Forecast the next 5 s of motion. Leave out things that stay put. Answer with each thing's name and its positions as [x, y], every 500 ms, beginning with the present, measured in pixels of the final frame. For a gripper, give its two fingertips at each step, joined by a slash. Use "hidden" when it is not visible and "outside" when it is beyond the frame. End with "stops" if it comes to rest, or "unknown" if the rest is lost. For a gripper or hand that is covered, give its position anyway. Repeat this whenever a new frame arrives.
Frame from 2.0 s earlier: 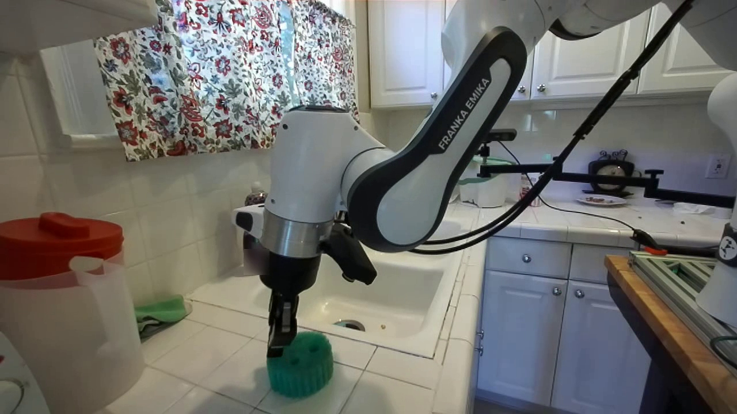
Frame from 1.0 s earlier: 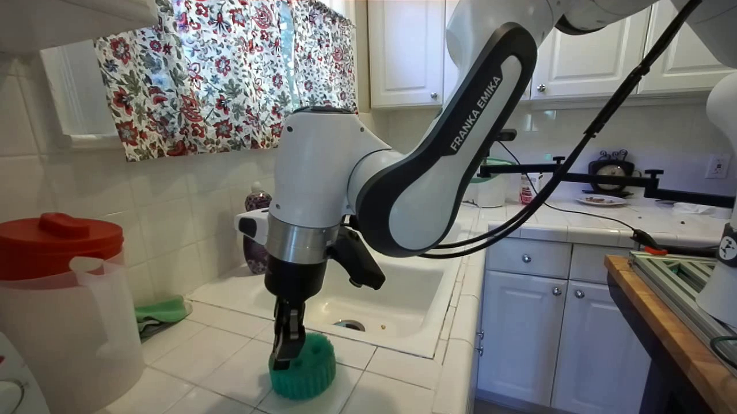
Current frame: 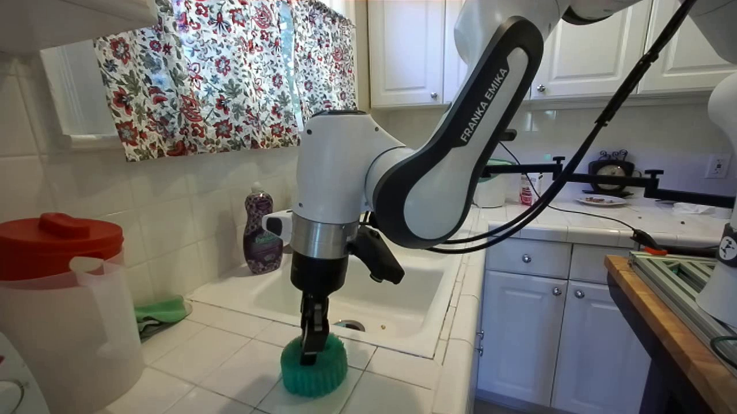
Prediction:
green scrub brush: [314, 365] [298, 375] [282, 383] [274, 379] [280, 363] [301, 348] [316, 343] [296, 366] [260, 394] [256, 386] [261, 374]
gripper: [306, 345]/[308, 361] [307, 351]/[307, 352] [271, 378]/[271, 379] [265, 371]/[265, 371] [276, 355]/[275, 355] [295, 341]/[295, 341] [317, 332]/[317, 332] [296, 354]/[296, 355] [253, 390]/[253, 390] [249, 385]/[249, 385] [255, 358]/[255, 358]

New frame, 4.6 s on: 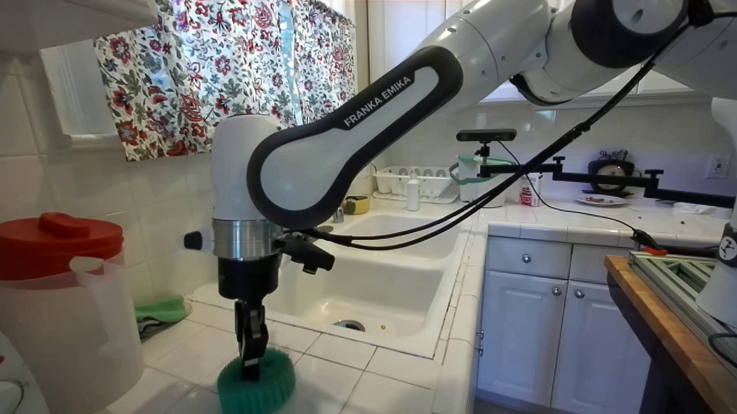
green scrub brush: [257, 383] [262, 372] [266, 361] [265, 370] [260, 392] [266, 387] [279, 358] [289, 345] [292, 345] [305, 346] [301, 348]
gripper: [251, 377]/[251, 377] [255, 356]/[255, 356] [263, 349]/[263, 350] [263, 361]/[263, 361] [252, 396]/[253, 396] [259, 388]/[260, 388] [276, 352]/[276, 352] [286, 340]/[286, 340] [293, 340]/[287, 347] [315, 338]/[296, 359] [314, 328]/[285, 361]

